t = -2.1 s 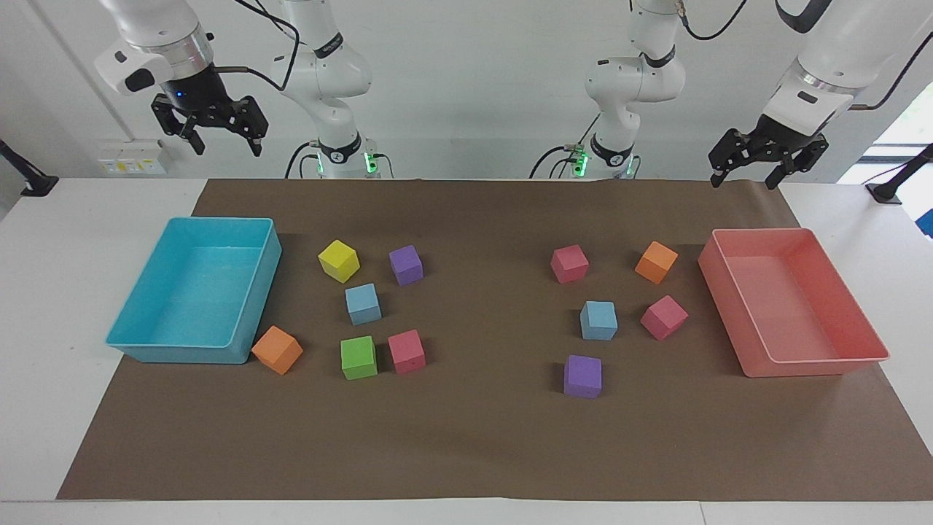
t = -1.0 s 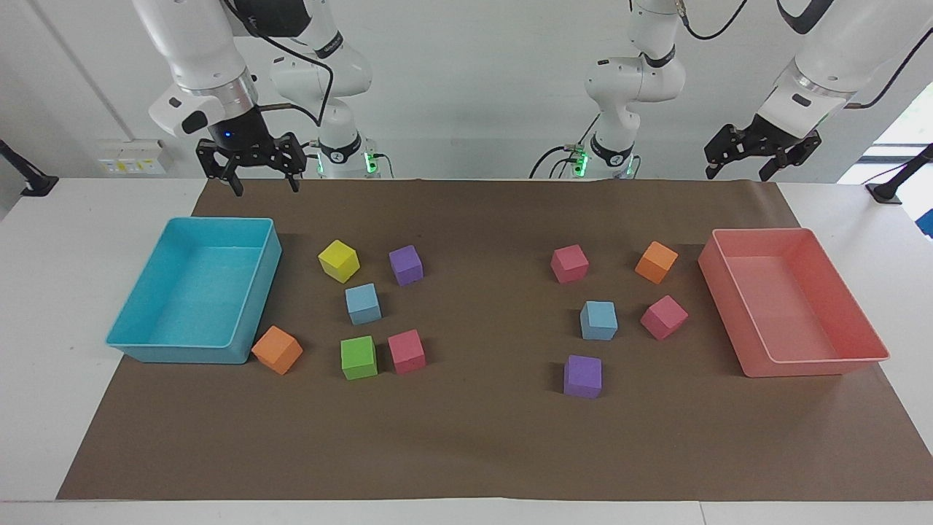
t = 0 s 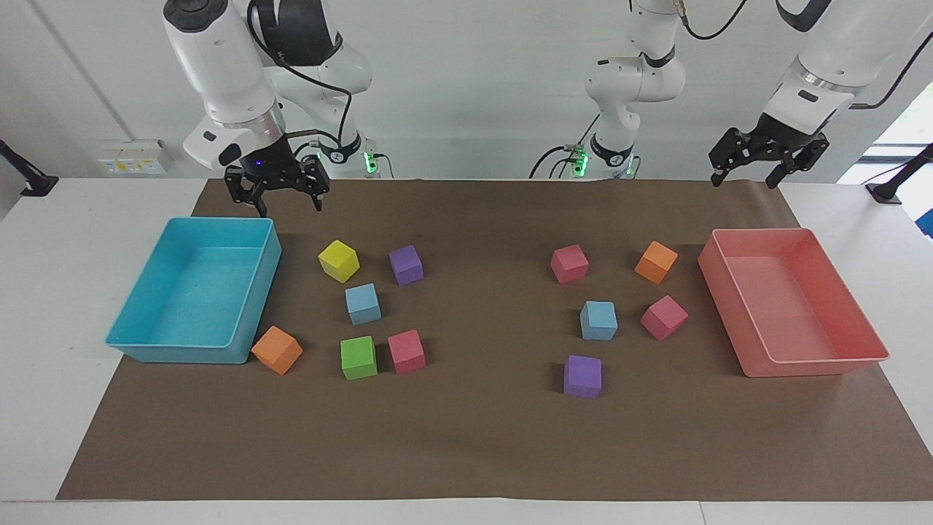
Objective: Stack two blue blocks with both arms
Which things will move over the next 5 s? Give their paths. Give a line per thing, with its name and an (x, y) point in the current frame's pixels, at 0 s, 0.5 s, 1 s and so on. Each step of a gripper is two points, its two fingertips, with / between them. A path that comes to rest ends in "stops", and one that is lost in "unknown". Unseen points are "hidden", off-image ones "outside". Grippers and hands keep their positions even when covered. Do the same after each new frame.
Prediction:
blue block: (363, 303) (363, 303) (363, 303) (363, 303) (363, 303) (363, 303) (363, 305) (360, 304) (379, 298) (444, 296) (487, 304)
robot's right gripper: (266, 214)/(317, 208) (277, 235)/(326, 227) (306, 276)/(351, 260) (334, 307)/(374, 290) (342, 313)/(379, 296) (344, 312)/(379, 295) (350, 310)/(374, 298) (348, 312)/(373, 301) (365, 299)/(392, 292) (436, 298)/(463, 291) (474, 306)/(499, 300)

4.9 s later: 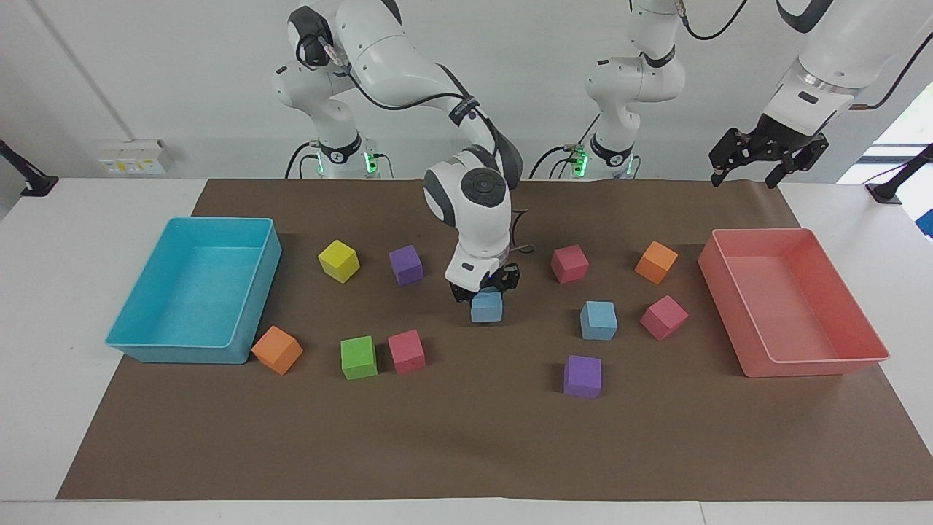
robot's left gripper: (718, 182)/(769, 183) (718, 182)/(769, 183) (722, 195)/(775, 196) (705, 240)/(756, 242) (647, 278)/(694, 280) (606, 306)/(649, 308) (595, 312)/(636, 314) (588, 315)/(629, 318) (586, 320)/(626, 322) (583, 322)/(622, 325) (588, 325)/(613, 326)
robot's right gripper: (472, 306)/(497, 300) (475, 308)/(499, 302) (473, 310)/(497, 304) (472, 309)/(497, 303) (472, 309)/(496, 303) (468, 305)/(505, 294) (447, 287)/(491, 280) (423, 294)/(463, 287) (426, 299)/(458, 289) (435, 301)/(448, 297) (443, 300)/(443, 300)

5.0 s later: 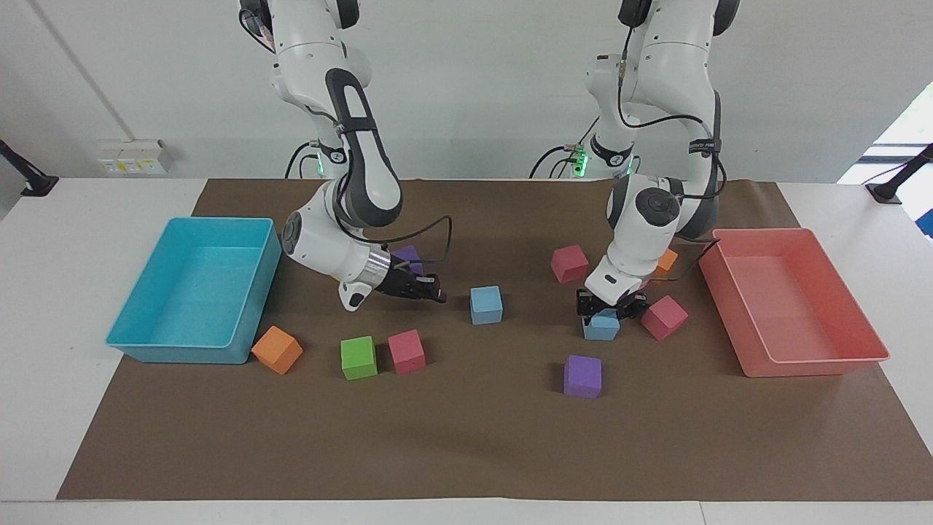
blue block: (601, 321) (586, 318) (554, 310) (506, 302) (491, 295) (487, 292) stops
robot's left gripper: (588, 325)/(613, 326) (586, 325)/(610, 325) (545, 313)/(571, 312) (489, 305)/(514, 303) (475, 300)/(500, 299) (473, 297)/(498, 296) (474, 296)/(499, 294) (475, 295)/(500, 294) (475, 296)/(500, 294) (469, 295)/(506, 292) (470, 293)/(507, 290)

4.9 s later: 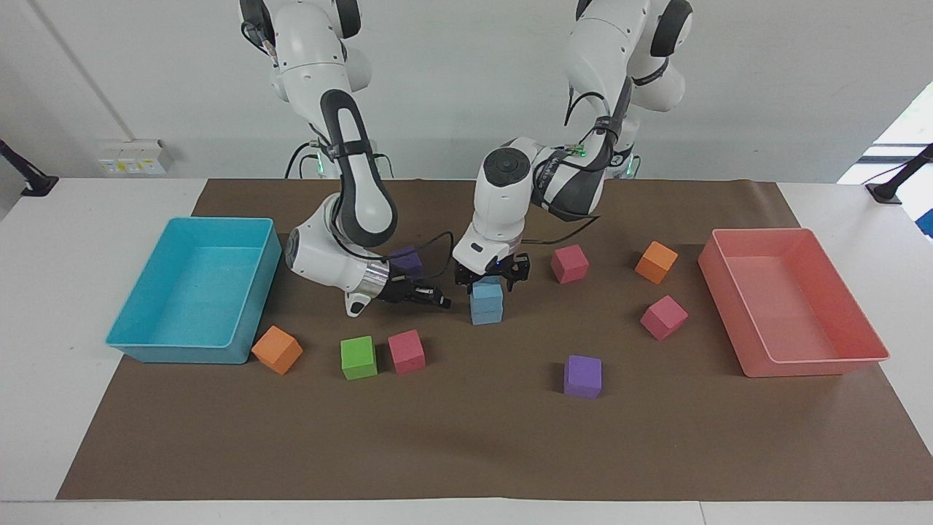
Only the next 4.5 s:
robot's left gripper: (470, 293)/(507, 290) (470, 289)/(511, 286) (516, 259)/(560, 256) (594, 240)/(639, 239) (662, 226)/(710, 228) (704, 204)/(757, 206) (705, 195)/(757, 197) (713, 192)/(765, 194) (723, 192)/(774, 193) (715, 191)/(766, 193)
robot's right gripper: (448, 306)/(448, 306) (447, 306)/(447, 306) (444, 305)/(444, 305) (410, 301)/(422, 299) (340, 289)/(383, 281) (288, 266)/(338, 262) (229, 210)/(284, 210) (191, 184)/(247, 185) (196, 174)/(250, 175) (210, 171)/(264, 171)

